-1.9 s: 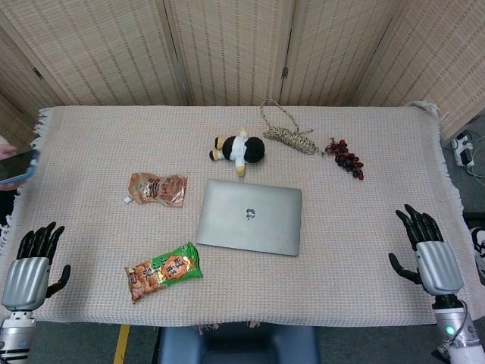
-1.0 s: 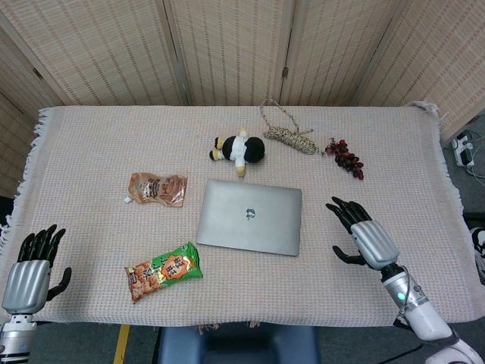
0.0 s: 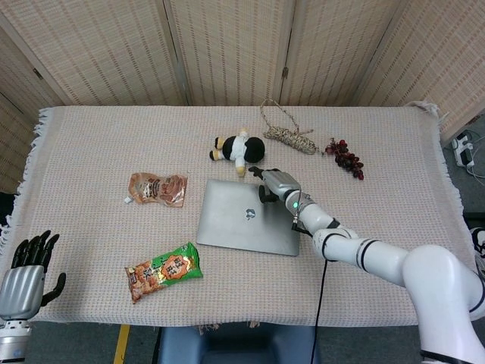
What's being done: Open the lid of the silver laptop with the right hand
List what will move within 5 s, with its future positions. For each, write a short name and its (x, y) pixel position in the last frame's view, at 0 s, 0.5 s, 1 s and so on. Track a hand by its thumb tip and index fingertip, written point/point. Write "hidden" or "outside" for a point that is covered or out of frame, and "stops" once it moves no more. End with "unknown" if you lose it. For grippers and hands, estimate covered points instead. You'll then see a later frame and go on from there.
silver laptop: (249, 217) (249, 217) (249, 228) (253, 244) (255, 247) (255, 247) (255, 247) (255, 247) (254, 247) (254, 245) (253, 243)
right hand: (261, 187)/(249, 170) (254, 203)/(242, 176) (249, 220)/(234, 189) (249, 233)/(229, 204) (254, 228)/(234, 207) (268, 265)/(243, 235) (269, 282)/(242, 249) (263, 284)/(237, 252) (261, 284)/(234, 252) (261, 282)/(233, 251) (262, 278)/(233, 249)

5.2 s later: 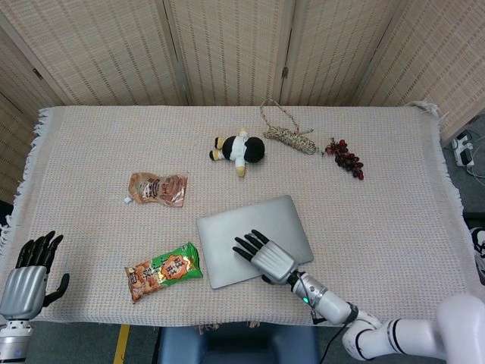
silver laptop: (253, 242) (251, 234) (246, 224) (241, 213) (237, 208) (236, 207) (238, 204) (238, 201) (238, 199) (237, 196) (237, 184)
left hand: (67, 275)/(63, 235) (71, 273)/(67, 235) (94, 273)/(97, 236) (114, 277)/(124, 240) (149, 264)/(166, 237) (174, 254)/(192, 231) (179, 249)/(196, 228) stops
right hand: (262, 277)/(233, 248) (256, 271)/(230, 248) (246, 256)/(221, 237) (235, 240)/(211, 220) (229, 230)/(206, 210) (227, 227)/(205, 208) (229, 224)/(208, 204) (232, 218)/(212, 197) (237, 199)/(222, 175) (254, 163)/(246, 137) (271, 141)/(266, 112)

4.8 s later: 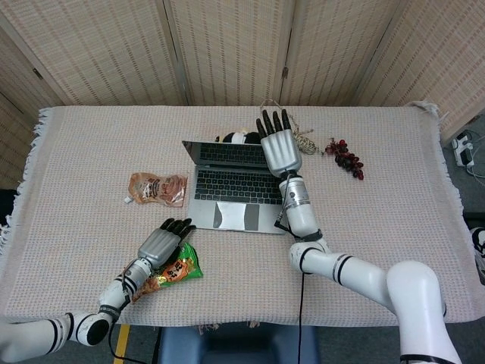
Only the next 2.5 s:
left hand: (180, 247)/(196, 227) (178, 248)/(195, 227) (174, 246)/(190, 225) (142, 233)/(157, 206) (88, 233)/(95, 199) (59, 256)/(61, 220)
right hand: (264, 146)/(258, 119) (282, 133)/(279, 102) (287, 137)/(281, 101) (337, 155)/(331, 124) (379, 218)/(374, 177) (396, 258)/(398, 216)

